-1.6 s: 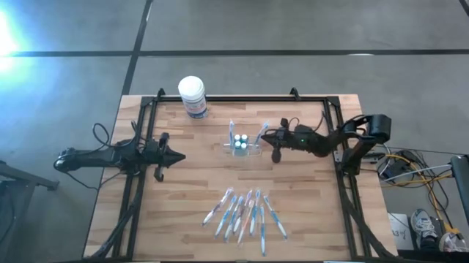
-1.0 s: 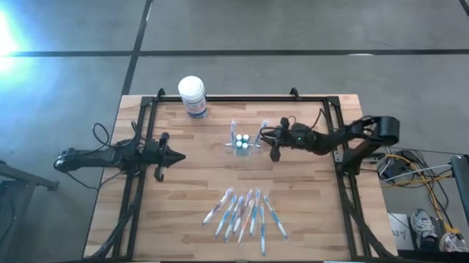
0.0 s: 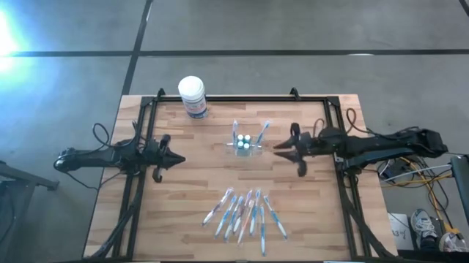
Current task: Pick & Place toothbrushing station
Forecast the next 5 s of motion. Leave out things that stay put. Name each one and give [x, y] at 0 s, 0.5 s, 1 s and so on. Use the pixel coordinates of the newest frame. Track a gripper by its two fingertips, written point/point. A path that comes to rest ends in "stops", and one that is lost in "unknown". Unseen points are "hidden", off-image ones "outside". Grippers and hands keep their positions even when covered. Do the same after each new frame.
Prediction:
robot's left gripper: [185, 160]/[185, 161] [185, 162]/[185, 162] [184, 155]/[184, 155] [183, 154]/[183, 154] [183, 152]/[183, 152] [182, 149]/[182, 149] [192, 156]/[192, 156] [216, 181]/[217, 181] [231, 202]/[235, 210] [230, 206]/[234, 214] [229, 202]/[233, 209]
robot's right gripper: [274, 152]/[273, 148] [290, 141]/[290, 141] [296, 145]/[296, 145] [298, 143]/[298, 143] [298, 141]/[298, 141] [298, 150]/[298, 150] [298, 155]/[298, 154] stops

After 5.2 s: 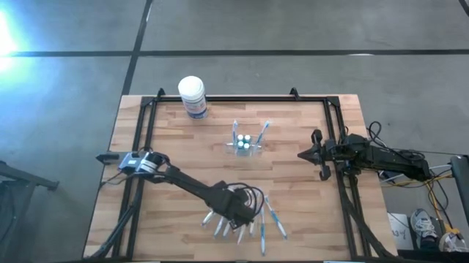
blue wrapped toothbrush: [225, 216] [222, 211] [228, 211] [228, 207] [205, 168] [199, 148] [199, 138] [218, 134] [225, 132] stops
purple wrapped toothbrush: [218, 207] [218, 202] hidden [213, 197] stops
robot's left gripper: [229, 202]/[233, 210] [232, 209]/[232, 209] [240, 208]/[240, 208] [232, 206]/[232, 207] [201, 162]/[201, 162] [197, 144]/[197, 144] [197, 133]/[197, 133] [217, 128]/[217, 128] [229, 126]/[229, 126] stops

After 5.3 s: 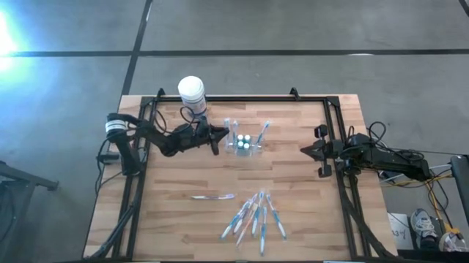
robot's left gripper: [228, 128]/[230, 130] [220, 126]/[223, 132] [206, 138]/[207, 141] [202, 142]/[202, 142] [208, 140]/[208, 140] [213, 141]/[213, 141] [214, 143]/[214, 143] [217, 144]/[217, 144] [214, 142]/[214, 143] [194, 156]/[194, 156] [185, 154]/[185, 154]
robot's right gripper: [301, 150]/[301, 150] [301, 150]/[301, 150] [300, 149]/[300, 149] [295, 147]/[295, 146] [281, 154]/[281, 154] [265, 167]/[265, 167] [259, 155]/[259, 155] [261, 150]/[261, 150] [265, 150]/[265, 150] [277, 169]/[277, 169] [291, 173]/[291, 173]

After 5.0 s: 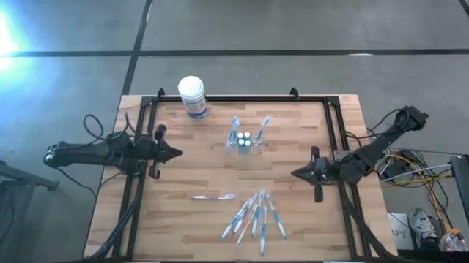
blue wrapped toothbrush: [276, 217] [276, 217] [276, 217] [276, 217] [276, 217] [279, 215] [283, 208] [276, 199] [278, 187] [293, 172] [299, 161]
robot's right gripper: [291, 173]/[291, 173] [295, 182]/[295, 182] [290, 200]/[290, 199] [273, 208]/[278, 200] [269, 211]/[275, 202] [271, 207]/[276, 199] [274, 202]/[274, 201] [271, 194]/[271, 194] [276, 191]/[276, 191] [295, 166]/[295, 166] [299, 162]/[299, 161]

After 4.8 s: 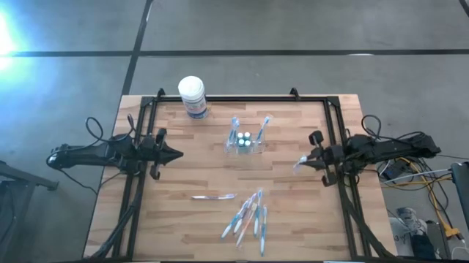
blue wrapped toothbrush: [300, 163] [297, 159] [285, 152] [269, 141] [260, 131] [262, 132] stops
robot's right gripper: [300, 163]/[300, 162] [297, 160]/[297, 160] [294, 148]/[294, 148] [266, 132]/[266, 132] [259, 125]/[259, 125] [265, 125]/[265, 125] [261, 126]/[261, 126] [261, 129]/[261, 128] [261, 129]/[261, 129] [267, 129]/[268, 127] [283, 127]/[284, 124]

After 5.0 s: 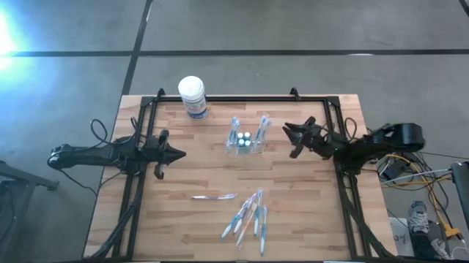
robot's left gripper: [187, 155]/[187, 155] [186, 157]/[186, 158] [186, 157]/[186, 158] [187, 157]/[186, 158] [187, 157]/[187, 158] [190, 148]/[190, 148] [217, 164]/[217, 167] [227, 187]/[229, 199] [222, 193]/[224, 204] stops
robot's right gripper: [283, 127]/[284, 124] [286, 139]/[286, 139] [295, 139]/[295, 139] [299, 139]/[299, 139] [298, 141]/[298, 141] [299, 142]/[299, 142] stops

